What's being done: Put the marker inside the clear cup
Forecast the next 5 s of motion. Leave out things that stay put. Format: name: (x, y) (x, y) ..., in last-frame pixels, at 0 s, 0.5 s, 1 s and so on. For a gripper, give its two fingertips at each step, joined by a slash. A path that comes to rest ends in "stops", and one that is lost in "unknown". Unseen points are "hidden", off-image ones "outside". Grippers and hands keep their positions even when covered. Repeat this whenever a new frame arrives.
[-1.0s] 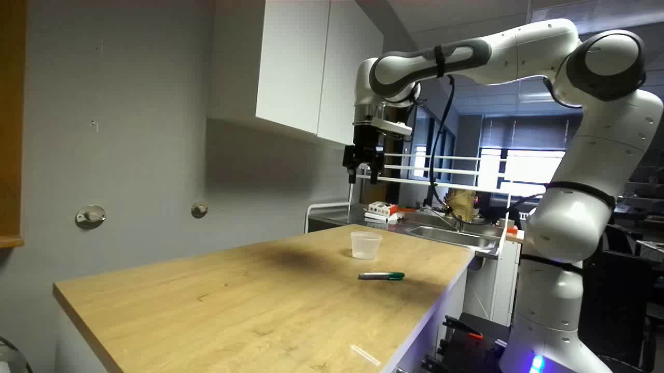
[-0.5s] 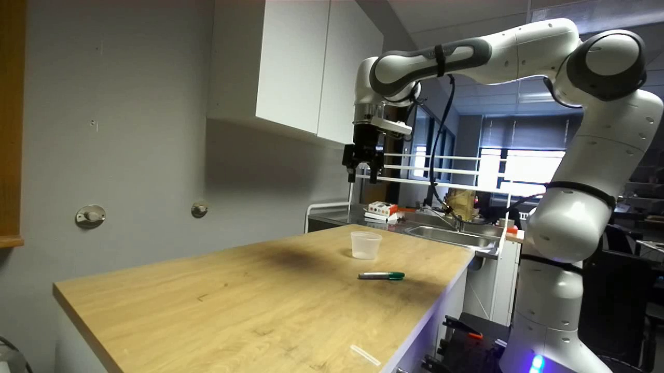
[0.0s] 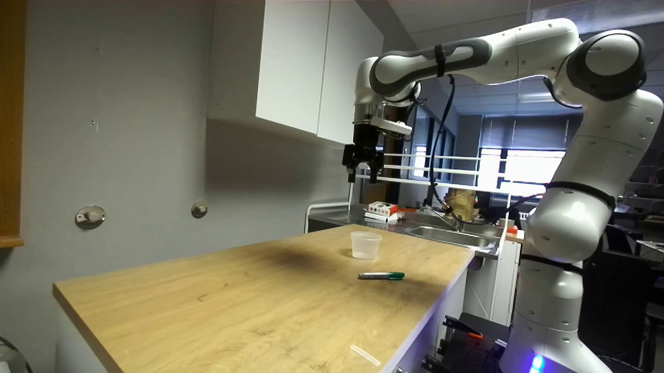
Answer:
marker with green cap: (381, 276) (381, 276) (381, 276) (381, 276) (381, 276) (381, 276) (381, 276) (381, 275) (382, 273) (372, 257) (360, 225)
gripper: (372, 182)/(353, 182) (371, 186)/(352, 185) (372, 201)/(354, 201) (380, 218)/(368, 218) (392, 238)/(385, 241) (388, 251)/(382, 256) (394, 263)/(390, 270) (395, 273)/(393, 280) (392, 273)/(391, 276) (383, 262)/(381, 264) (367, 228)/(363, 228)

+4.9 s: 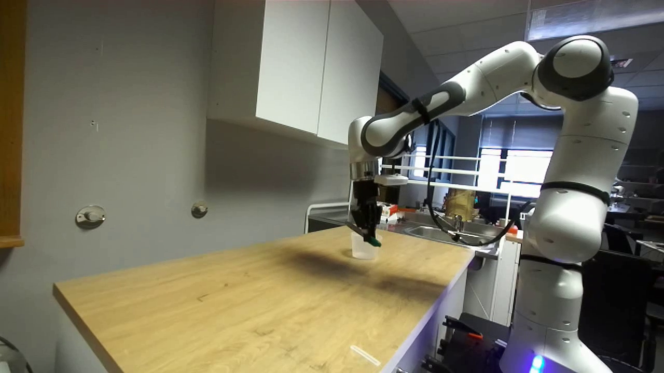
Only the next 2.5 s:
marker with green cap: (363, 234) (352, 199) (354, 202) (358, 210) (361, 222) (360, 225)
gripper: (372, 238)/(368, 240) (357, 203)/(352, 203) (359, 200)/(354, 199) (361, 216)/(356, 216) (366, 227)/(361, 226) (372, 227)/(358, 226)

